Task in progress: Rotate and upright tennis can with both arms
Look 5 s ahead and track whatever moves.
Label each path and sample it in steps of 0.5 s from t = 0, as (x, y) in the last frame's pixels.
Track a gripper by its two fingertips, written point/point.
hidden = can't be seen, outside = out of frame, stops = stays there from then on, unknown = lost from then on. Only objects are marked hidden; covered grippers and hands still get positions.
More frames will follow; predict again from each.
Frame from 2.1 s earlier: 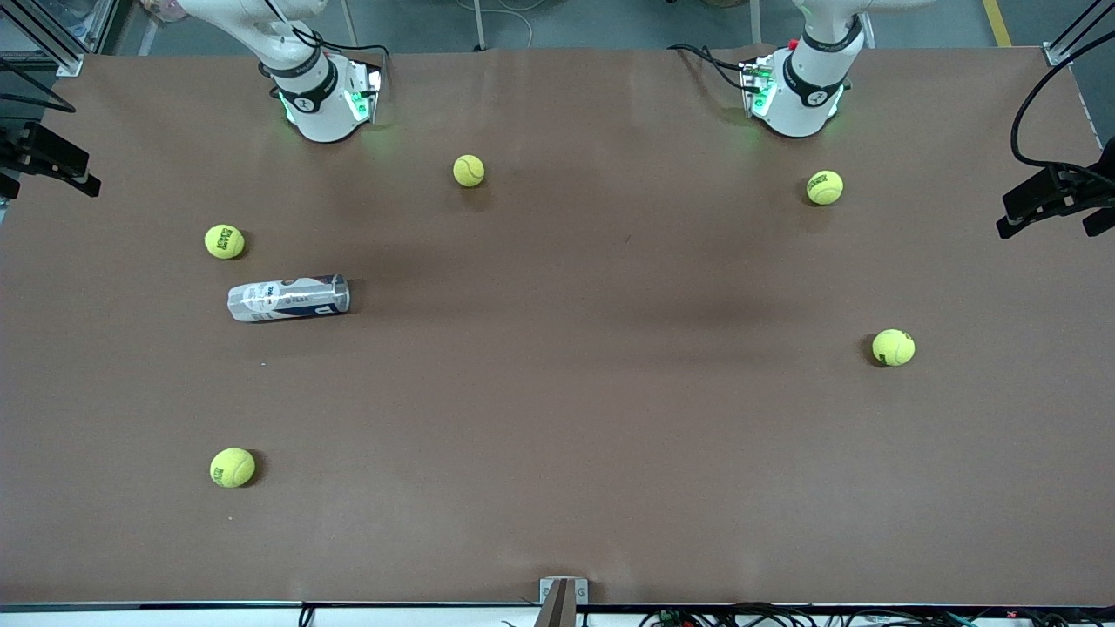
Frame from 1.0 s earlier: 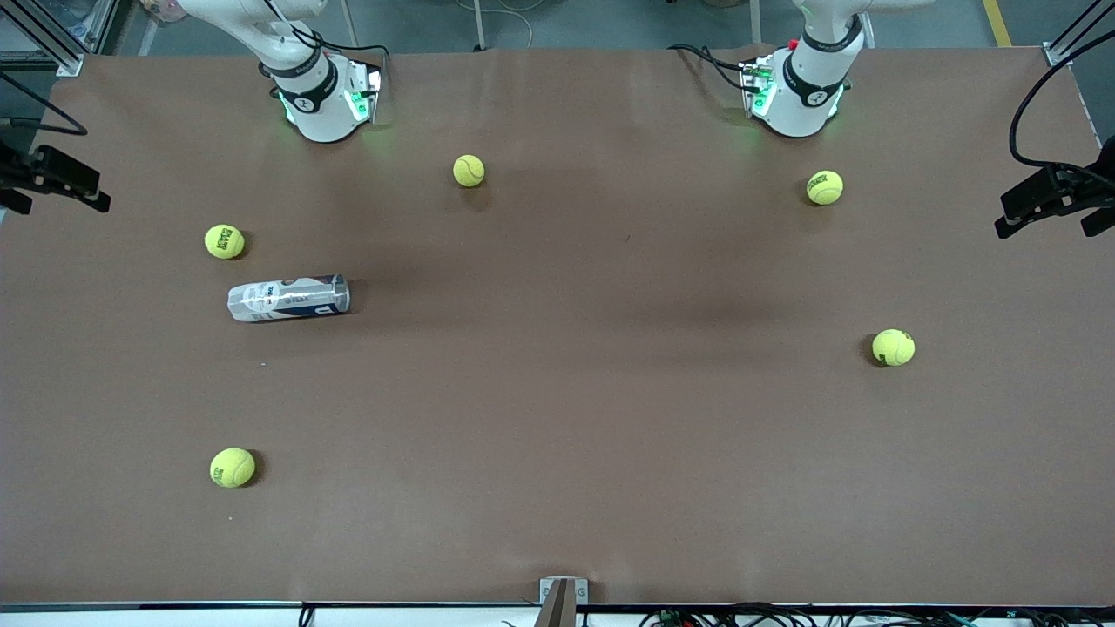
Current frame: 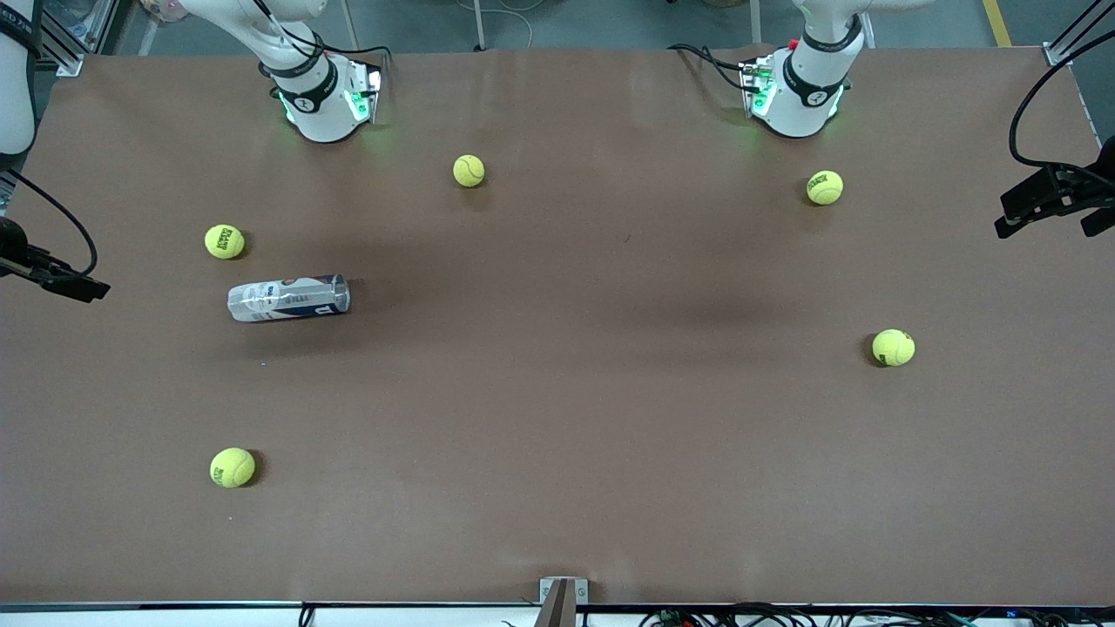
white and blue tennis ball can: (289, 298) (289, 298) (289, 298) (289, 298) (289, 298) (289, 298) (291, 296) (309, 288) (406, 285) (496, 307) (563, 320)
robot's right gripper: (47, 258)/(103, 291) (102, 247)/(124, 301) (187, 269)/(191, 320) (256, 282)/(255, 328) (265, 284)/(265, 328) (270, 280)/(270, 320) (273, 284)/(273, 316) (287, 276)/(290, 309) (381, 274)/(380, 310) (480, 290)/(478, 325) (555, 317)/(550, 350)

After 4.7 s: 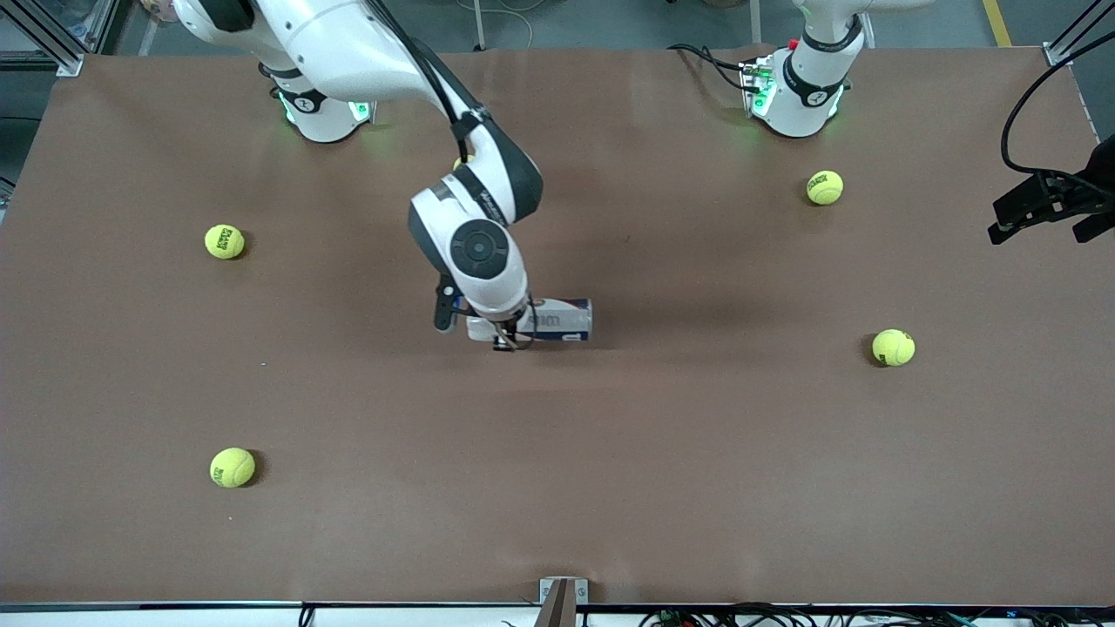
white and blue tennis ball can: (530, 320) (585, 320) (636, 318) (643, 314) (643, 310) (643, 310) (643, 310) (643, 310) (643, 310) (642, 311) (650, 316)
robot's left gripper: (995, 238)/(1074, 236) (994, 237)/(1073, 236) (978, 235)/(1058, 237) (893, 279)/(960, 283) (813, 301)/(868, 305) (776, 309)/(814, 307) (728, 314)/(745, 310) (704, 308)/(710, 310) (678, 314)/(680, 318) (669, 317)/(669, 318) (673, 323)/(673, 323)
robot's right gripper: (514, 305)/(510, 339) (587, 309)/(583, 342) (619, 308)/(617, 338) (624, 305)/(625, 334) (618, 294)/(620, 333) (625, 277)/(628, 319) (616, 277)/(622, 321) (509, 296)/(537, 342) (352, 330)/(396, 366) (206, 340)/(261, 354) (88, 338)/(150, 342)

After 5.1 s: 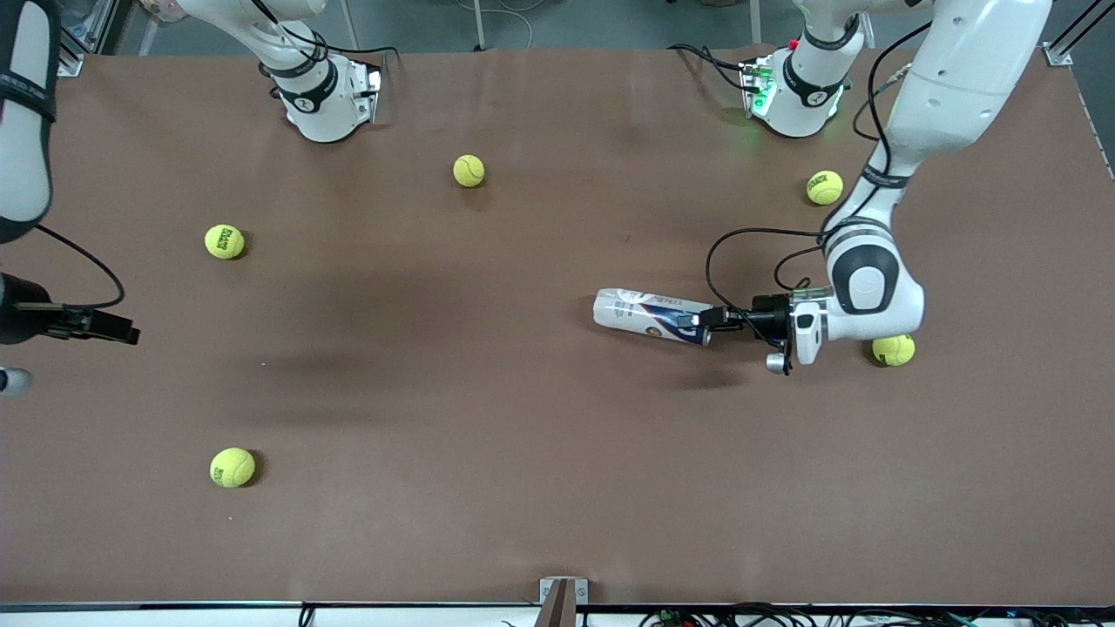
white and blue tennis ball can: (653, 317) (683, 315) (675, 311) (635, 298) (595, 286) (593, 284) (599, 284) stops
robot's left gripper: (678, 323)/(679, 324) (695, 326)/(696, 326) (670, 316)/(672, 316) (606, 281)/(607, 281) (571, 287)/(574, 286) (554, 295)/(584, 285) (548, 297)/(600, 279) (639, 326)/(697, 303) (796, 325)/(860, 305) (923, 307)/(997, 298) (975, 280)/(1055, 280)
robot's right gripper: (70, 332)/(133, 337) (49, 322)/(116, 327) (53, 326)/(120, 329) (53, 319)/(123, 321) (46, 293)/(116, 296) (38, 248)/(106, 251) (40, 216)/(109, 218) (28, 195)/(99, 196) stops

